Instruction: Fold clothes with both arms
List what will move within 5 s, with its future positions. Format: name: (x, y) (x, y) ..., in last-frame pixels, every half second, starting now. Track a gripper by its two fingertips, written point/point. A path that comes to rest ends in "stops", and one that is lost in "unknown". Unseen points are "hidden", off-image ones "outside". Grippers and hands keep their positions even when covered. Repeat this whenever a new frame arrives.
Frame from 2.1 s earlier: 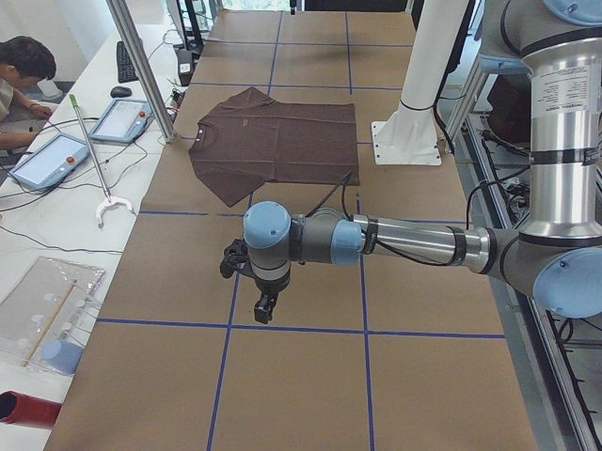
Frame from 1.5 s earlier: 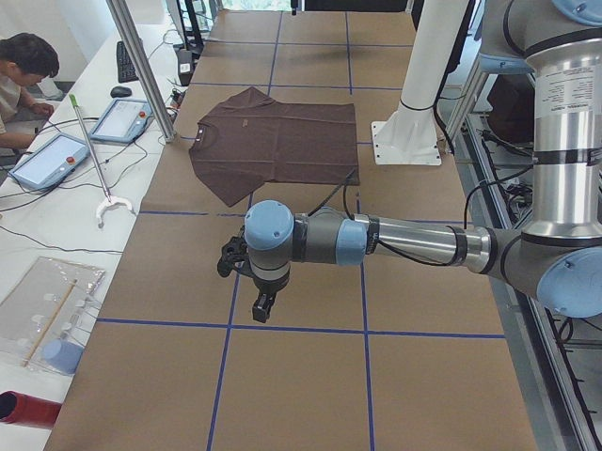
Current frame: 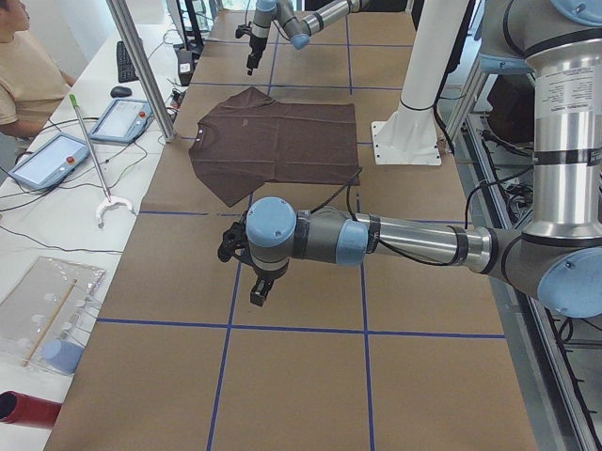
robot's left gripper: (262, 297)/(277, 265) (264, 298)/(279, 266) (265, 299)/(280, 267) (265, 299)/(280, 267) (265, 299)/(280, 268) (265, 299)/(280, 267) (265, 297)/(280, 265) (265, 295)/(280, 264) (254, 282)/(268, 250) (248, 238)/(256, 210) (245, 206)/(248, 184)
robot's right gripper: (251, 74)/(257, 67) (247, 85)/(252, 78) (251, 90)/(256, 84) (252, 90)/(255, 87) (253, 88)/(253, 88) (251, 88)/(251, 87) (249, 98)/(249, 98) (245, 114)/(245, 114) (238, 119)/(242, 114) (237, 106)/(244, 99) (253, 93)/(259, 88)

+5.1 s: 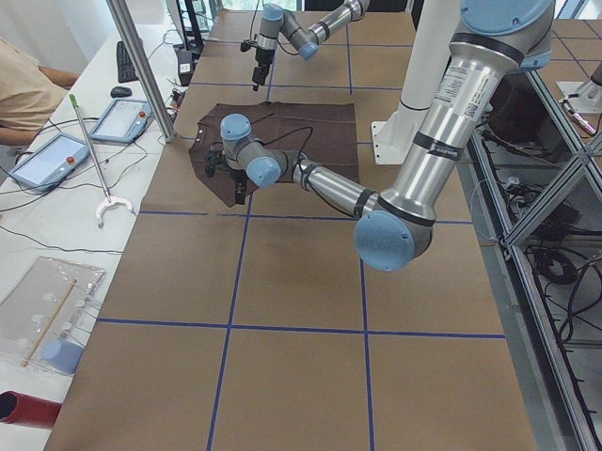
robot's left gripper: (242, 203)/(245, 182) (235, 205)/(235, 187) (231, 207)/(231, 194) (231, 207)/(232, 196) (231, 208)/(231, 198) (231, 209)/(231, 199) (231, 207)/(231, 199) (231, 207)/(231, 200) (231, 203)/(231, 201) (227, 179)/(227, 179) (237, 157)/(237, 156)

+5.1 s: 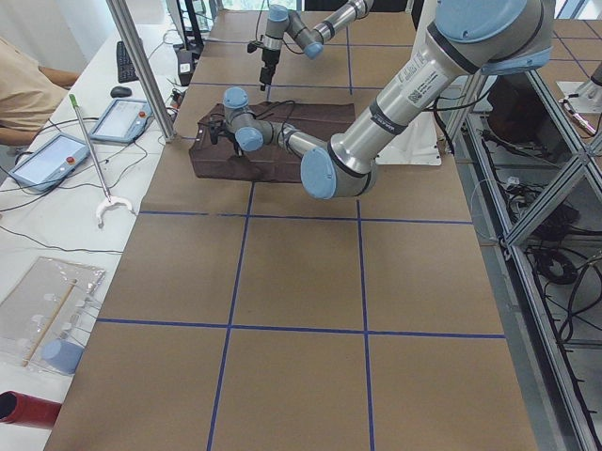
robot's left gripper: (239, 156)/(239, 156) (243, 150)/(242, 146) (280, 138)/(276, 123) (295, 136)/(290, 120) (299, 137)/(294, 121) (299, 138)/(294, 122) (299, 138)/(295, 122) (308, 146)/(303, 130) (344, 172)/(338, 159) (359, 187)/(352, 175) (359, 186)/(353, 178)
robot's right gripper: (263, 91)/(268, 85) (267, 89)/(272, 83) (302, 88)/(308, 83) (334, 103)/(340, 98) (343, 106)/(350, 100) (345, 106)/(350, 102) (348, 106)/(348, 105) (348, 102)/(348, 102) stops

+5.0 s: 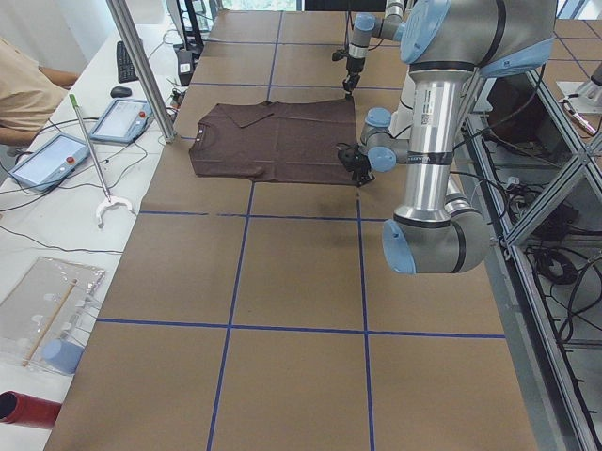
dark brown T-shirt: (276, 142) (276, 141) (279, 140) (282, 139) (271, 141) (260, 143) stops
robot's left gripper: (359, 187)/(353, 177) (356, 178)/(356, 178) (373, 157)/(373, 157) (355, 137)/(355, 136) (296, 137)/(295, 137) (260, 147)/(260, 146) (239, 161)/(239, 161) (226, 170)/(226, 167) (220, 174)/(220, 155) (220, 165)/(222, 144) (223, 168)/(224, 147)
robot's right gripper: (347, 99)/(348, 99) (348, 99)/(348, 99) (358, 89)/(359, 89) (340, 73)/(340, 73) (298, 76)/(299, 76) (265, 86)/(265, 85) (250, 91)/(250, 91) (238, 95)/(242, 94) (232, 90)/(244, 87) (261, 96)/(273, 93) (280, 99)/(290, 96)

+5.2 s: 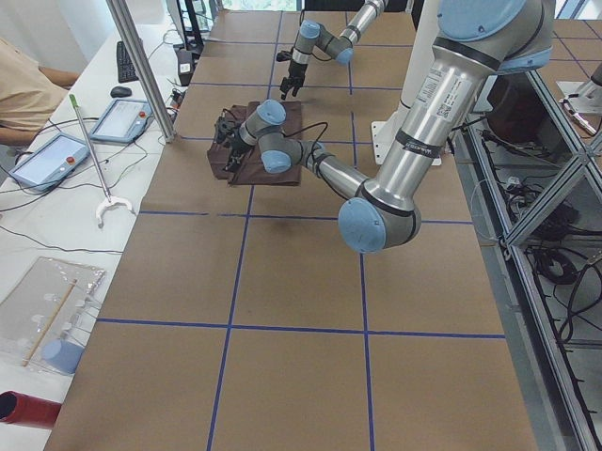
dark brown T-shirt: (257, 144) (257, 144) (257, 143) (258, 143) (290, 134) (307, 130) (313, 130) (318, 131) stops
robot's left gripper: (224, 169)/(225, 148) (223, 169)/(225, 147) (222, 168)/(224, 147) (226, 162)/(227, 141) (259, 138)/(257, 115) (280, 132)/(277, 108) (296, 140)/(290, 119) (310, 148)/(302, 131) (319, 159)/(311, 144) (319, 168)/(312, 156) (319, 173)/(312, 162)
robot's right gripper: (283, 100)/(293, 96) (289, 103)/(298, 100) (297, 104)/(300, 103) (304, 99)/(304, 99) (348, 90)/(348, 90) (377, 95)/(377, 95) (368, 91)/(372, 89) (336, 77)/(346, 75) (321, 72)/(331, 70) (316, 72)/(326, 70) (315, 73)/(325, 71)

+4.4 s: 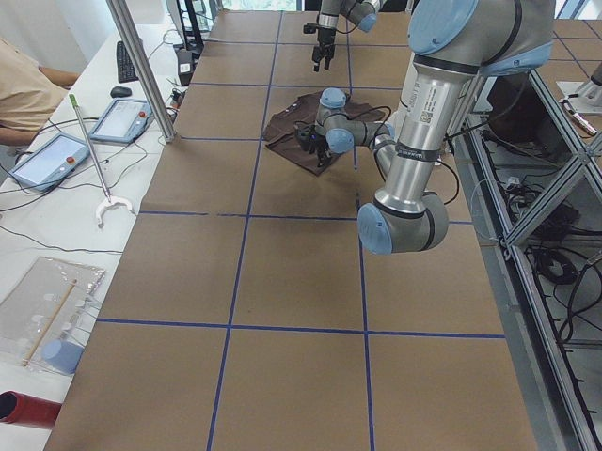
dark brown T-shirt: (318, 131) (318, 131) (318, 131) (318, 131) (315, 132) (300, 137) (287, 142) stops
robot's left gripper: (319, 166)/(312, 154) (319, 172)/(312, 161) (319, 176)/(313, 166) (317, 173)/(316, 171) (309, 171)/(309, 171) (253, 162)/(253, 161) (234, 153)/(233, 148) (260, 143)/(255, 122) (267, 144)/(261, 122) stops
robot's right gripper: (316, 72)/(326, 70) (316, 73)/(325, 71) (315, 73)/(324, 70) (315, 73)/(325, 70) (315, 73)/(324, 70) (314, 73)/(324, 71) (316, 80)/(325, 78) (323, 105)/(330, 98) (330, 125)/(332, 113) (334, 131)/(334, 117) (338, 134)/(337, 119)

